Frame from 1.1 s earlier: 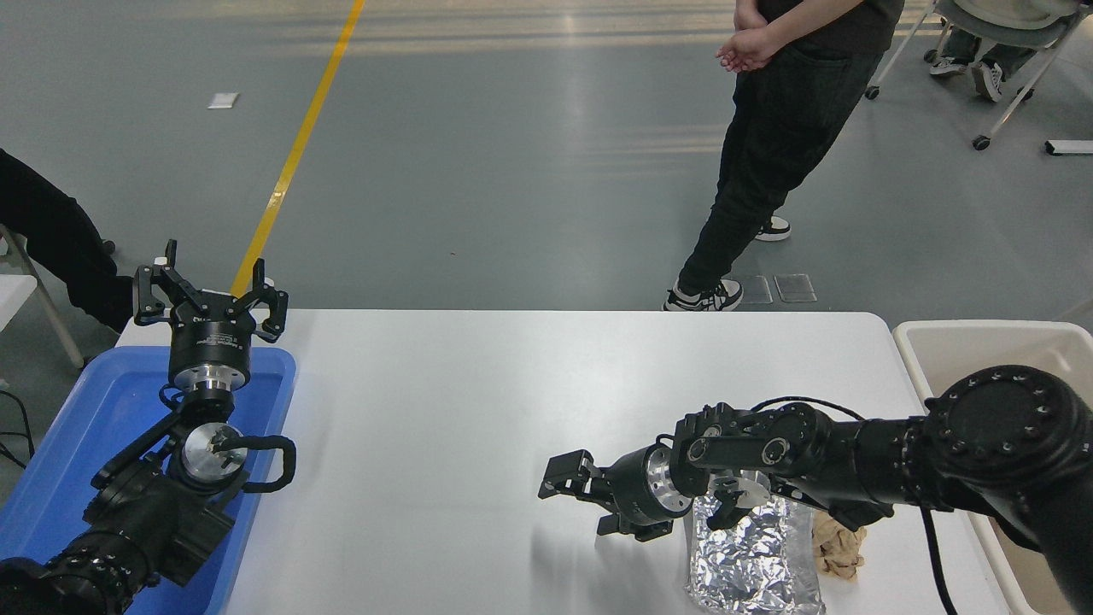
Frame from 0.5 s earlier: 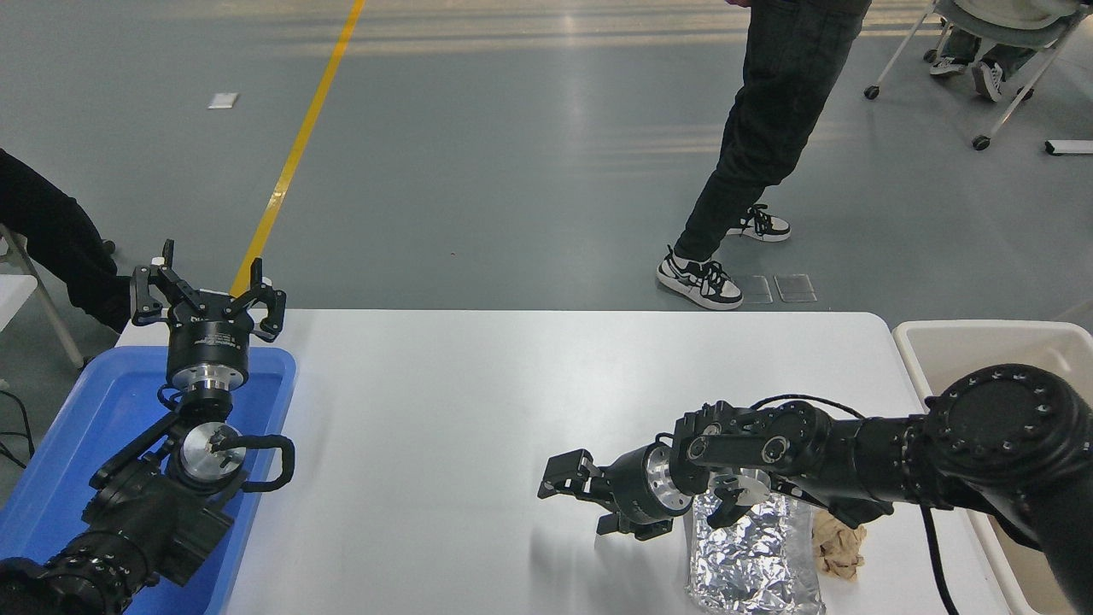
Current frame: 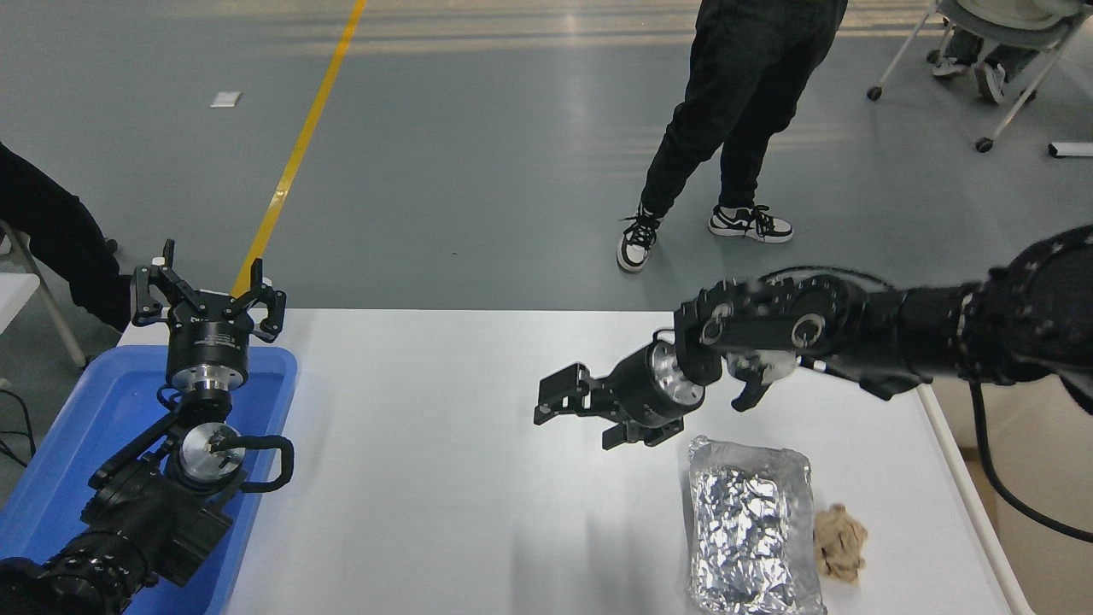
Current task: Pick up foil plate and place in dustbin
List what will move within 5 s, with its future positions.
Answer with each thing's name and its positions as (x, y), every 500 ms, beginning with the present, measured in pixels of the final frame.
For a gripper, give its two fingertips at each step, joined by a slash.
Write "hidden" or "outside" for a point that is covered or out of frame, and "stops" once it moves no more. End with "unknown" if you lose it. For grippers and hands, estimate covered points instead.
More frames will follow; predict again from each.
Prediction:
silver foil tray: (750, 531) (750, 531) (750, 531) (750, 531) (750, 531) (750, 531) (749, 531) (747, 532) (756, 526) (804, 440) (873, 354)
robot's right gripper: (538, 425)/(601, 450) (704, 336)/(783, 343) (876, 349)/(976, 336) (913, 382)/(1012, 367) (833, 425)/(911, 424) (778, 481)/(846, 487) (762, 497)/(819, 503) (789, 507)/(789, 507) (800, 502)/(800, 502) (861, 409)/(861, 409) (929, 285)/(929, 285)

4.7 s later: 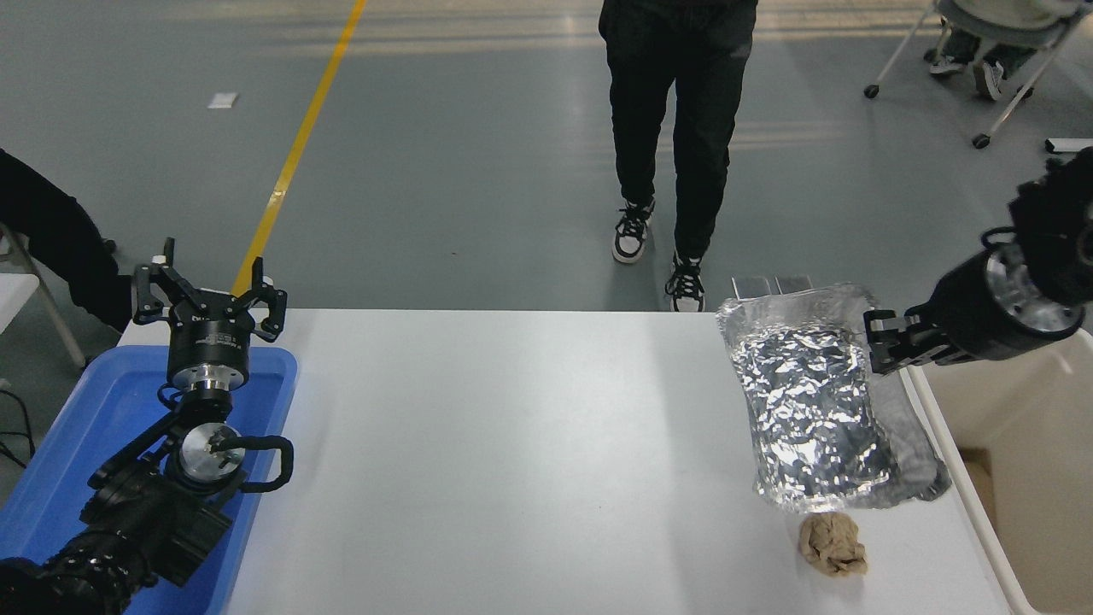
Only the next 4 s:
silver foil tray: (825, 400) (901, 328) (1055, 316) (1090, 336) (1077, 413) (1064, 485) hidden hidden hidden
robot's right gripper: (883, 355)/(883, 355) (956, 269)/(956, 269) outside outside outside outside (1049, 369)/outside (892, 342)/(981, 354) (792, 361)/(886, 377)

